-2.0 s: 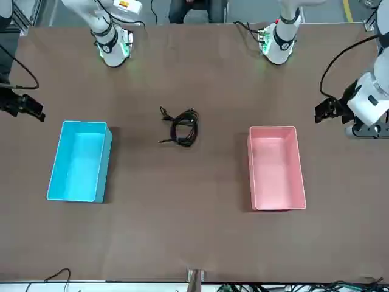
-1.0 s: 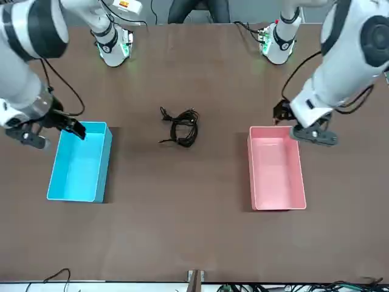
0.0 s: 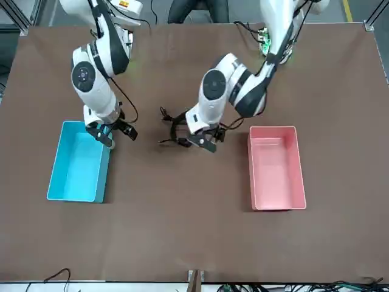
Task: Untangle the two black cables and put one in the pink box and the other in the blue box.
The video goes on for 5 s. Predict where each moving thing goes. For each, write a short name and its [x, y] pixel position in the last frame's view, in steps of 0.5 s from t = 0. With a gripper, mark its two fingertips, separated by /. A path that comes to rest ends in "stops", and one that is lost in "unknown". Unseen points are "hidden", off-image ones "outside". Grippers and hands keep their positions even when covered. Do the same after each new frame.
large coiled black cable: [184, 129] [184, 129] [184, 129] [184, 129] [183, 130] [182, 134] [181, 137] [179, 137] [176, 138] [171, 136] [168, 137]
small black cable bundle: [177, 116] [177, 116] [177, 116] [177, 116] [176, 117] [174, 122] [171, 128] [172, 131] [169, 132] [162, 131] [157, 135]
left gripper: [134, 141]/[137, 135] [140, 142]/[144, 136] [140, 142]/[144, 136] [136, 145]/[140, 139] [131, 148]/[134, 142] [130, 148]/[133, 143] [128, 149]/[131, 144] [128, 149]/[132, 143] [132, 147]/[135, 142] [138, 144]/[142, 139] [143, 141]/[147, 137]
right gripper: [193, 135]/[190, 130] [187, 135]/[182, 130] [185, 133]/[180, 129] [183, 131]/[178, 127] [186, 129]/[181, 126] [185, 133]/[181, 130] [185, 137]/[182, 135] [183, 137]/[180, 135] [180, 136]/[177, 133] [176, 133]/[174, 131] [173, 134]/[171, 131]

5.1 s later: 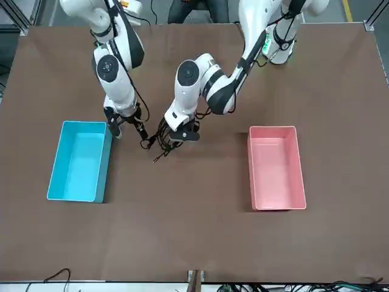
large coiled black cable: [167, 137] [166, 136] [165, 135] [164, 134] [164, 135] [171, 141] [189, 153] [242, 159] [274, 165] [271, 174] [272, 177]
small black cable bundle: [156, 136] [154, 135] [153, 133] [152, 132] [150, 132] [132, 131] [95, 130] [60, 138] [66, 157] [74, 164] [81, 172]
left gripper: [144, 141]/[148, 137] [146, 143]/[150, 139] [148, 145]/[153, 141] [150, 144]/[154, 141] [149, 142]/[153, 139] [131, 145]/[134, 142] [90, 151]/[94, 147] [57, 156]/[60, 152] [62, 176]/[66, 171] [72, 180]/[76, 175] [76, 179]/[79, 173]
right gripper: [173, 134]/[171, 131] [171, 133]/[170, 130] [170, 131]/[168, 128] [170, 131]/[168, 128] [170, 132]/[168, 128] [177, 137]/[176, 134] [196, 149]/[194, 146] [248, 154]/[247, 150] [281, 161]/[281, 157] [277, 164]/[276, 160] [286, 165]/[284, 160]

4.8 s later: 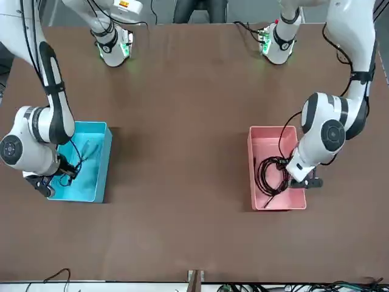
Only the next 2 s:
small black cable bundle: [75, 167] [91, 181] stops
left gripper: [74, 178]/[78, 172] [79, 181]/[82, 175] [62, 161]/[64, 155] [56, 145]/[58, 139] [50, 129]/[52, 123]
right gripper: [278, 167]/[277, 162] [298, 162]/[296, 156] [318, 143]/[316, 137] [323, 125]/[322, 119] [329, 108]/[328, 102]

